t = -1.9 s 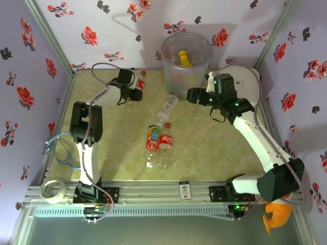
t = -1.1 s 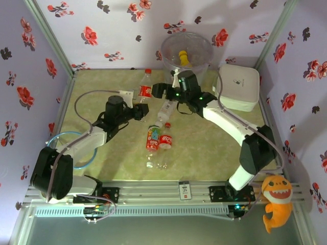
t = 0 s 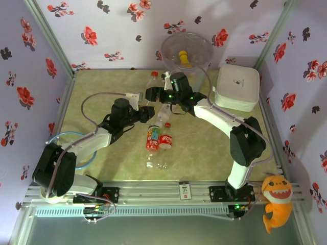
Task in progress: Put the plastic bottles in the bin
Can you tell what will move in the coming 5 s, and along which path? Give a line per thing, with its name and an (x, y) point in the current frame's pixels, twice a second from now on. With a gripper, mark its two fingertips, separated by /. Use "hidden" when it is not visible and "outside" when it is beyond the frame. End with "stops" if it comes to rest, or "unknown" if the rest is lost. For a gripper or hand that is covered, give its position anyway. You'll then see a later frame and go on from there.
red-label cola bottle: (152, 98) (152, 98) (157, 90) (179, 61) (197, 37) (199, 39) (195, 48) (189, 54) (184, 57) stops
robot's left gripper: (150, 105)/(155, 105) (149, 105)/(157, 106) (144, 102)/(156, 104) (142, 113)/(155, 114) (137, 124)/(151, 124) (138, 128)/(152, 128) (139, 129)/(153, 130) (140, 129)/(153, 129) (141, 132)/(154, 132) (144, 131)/(157, 131) (144, 132)/(155, 132)
robot's right gripper: (149, 90)/(160, 92) (151, 90)/(160, 92) (155, 81)/(165, 83) (178, 50)/(189, 52) (201, 23)/(214, 27) (201, 31)/(213, 33) (198, 44)/(211, 45) (196, 48)/(212, 48) (195, 46)/(211, 47) (201, 60)/(218, 63) (205, 99)/(221, 103)

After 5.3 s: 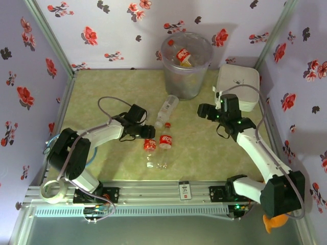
colorful Qoo bottle: (150, 145) (147, 140) (143, 127) (143, 117) (144, 115) (145, 115) (173, 80) (202, 37) (198, 41) (195, 45) (195, 49)
robot's left gripper: (144, 132)/(153, 132) (142, 127)/(149, 127) (132, 115)/(139, 113) (135, 105)/(140, 103) (135, 103)/(140, 100) (131, 104)/(142, 99) (124, 114)/(136, 107) (132, 124)/(145, 118) (142, 128)/(156, 125) stops
robot's right gripper: (207, 105)/(222, 110) (201, 110)/(215, 114) (167, 117)/(181, 117) (140, 118)/(152, 119) (139, 119)/(149, 119) (142, 118)/(150, 118) (172, 84)/(182, 83) (199, 43)/(209, 44) (194, 45)/(204, 45) (194, 51)/(206, 50) (193, 51)/(208, 50)

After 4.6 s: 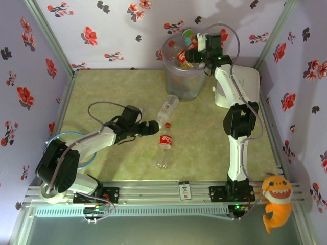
red-label cola bottle: (165, 146) (165, 146) (165, 146) (165, 146) (165, 146) (165, 146) (165, 146) (165, 146) (160, 139) (155, 132) (147, 121)
robot's left gripper: (144, 128)/(157, 125) (144, 129)/(158, 126) (146, 127)/(160, 125) (146, 126)/(160, 124) (147, 127)/(161, 124) (147, 126)/(161, 124) (153, 129)/(167, 128) (160, 136)/(173, 138) (162, 138)/(172, 140) (163, 135)/(171, 137) (142, 115)/(150, 113)
robot's right gripper: (194, 51)/(207, 50) (193, 49)/(208, 48) (194, 37)/(206, 38) (193, 42)/(202, 42) (191, 44)/(200, 45) (190, 36)/(205, 37) (205, 68)/(224, 70) (216, 106)/(234, 112) (216, 105)/(233, 112) (214, 105)/(231, 112) (188, 115)/(202, 118)

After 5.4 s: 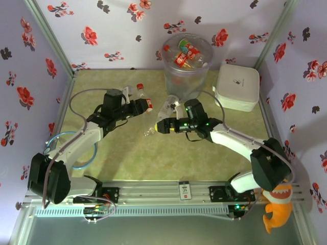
red-label cola bottle: (146, 110) (152, 107) (152, 107) (158, 95) (166, 76) (174, 56) (177, 51) (176, 55) (175, 58) (176, 62) (175, 63)
robot's left gripper: (142, 104)/(148, 101) (147, 101)/(152, 98) (147, 101)/(155, 96) (126, 103)/(134, 97) (126, 109)/(135, 102) (126, 112)/(135, 105) (127, 113)/(136, 105) (127, 113)/(136, 106) stops
robot's right gripper: (157, 122)/(168, 123) (149, 113)/(158, 114) (152, 113)/(158, 114) (175, 83)/(181, 83) (188, 48)/(195, 47) (181, 49)/(188, 49) (182, 60)/(190, 58) (181, 50)/(194, 48) (170, 47)/(179, 46) (177, 58)/(184, 57) (177, 43)/(190, 43)

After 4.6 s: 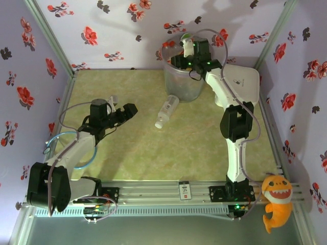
clear bottle with white cap: (167, 111) (167, 111) (167, 111) (167, 111) (166, 111) (165, 113) (161, 117) (164, 114) (165, 112) (165, 111) (169, 104)
robot's left gripper: (128, 113)/(137, 106) (128, 115)/(138, 109) (142, 104)/(156, 103) (159, 103)/(173, 105) (161, 104)/(174, 107) (162, 108)/(171, 110) (156, 115)/(165, 117) (160, 112)/(168, 113) (161, 110)/(169, 111) (161, 109)/(169, 110) (148, 100)/(160, 102)
robot's right gripper: (176, 57)/(184, 56) (179, 44)/(193, 44) (206, 71)/(222, 76) (220, 106)/(235, 113) (220, 107)/(236, 115) (220, 108)/(236, 115) (203, 103)/(216, 112) (173, 96)/(186, 103) (169, 96)/(179, 101) (169, 95)/(177, 100) (173, 89)/(182, 93)

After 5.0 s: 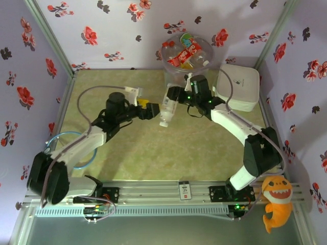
red-label cola bottle: (184, 57) (184, 57) (184, 57) (184, 57) (184, 57) (184, 57) (186, 56) (189, 53) stops
colorful Qoo bottle: (195, 50) (195, 50) (195, 50) (195, 50) (195, 49) (195, 49) (197, 48) (201, 47) stops
clear bottle with white cap: (169, 104) (191, 70) (190, 62) (189, 54) (187, 53) (185, 57) (184, 59) stops
robot's left gripper: (148, 99)/(160, 102) (135, 107)/(146, 105) (135, 109)/(146, 107) (134, 110)/(145, 107) (134, 110)/(145, 107) (135, 111)/(146, 108) (135, 111)/(146, 108) (135, 111)/(146, 108) (115, 108)/(129, 103) (85, 123)/(104, 116) (80, 125)/(99, 118)
robot's right gripper: (173, 88)/(182, 92) (197, 54)/(208, 58) (214, 27)/(224, 33) (199, 29)/(211, 32) (187, 41)/(202, 43) (189, 36)/(204, 37) (185, 46)/(195, 47) (181, 47)/(194, 47) (202, 46)/(222, 48) (225, 102)/(245, 107) (225, 123)/(243, 128)

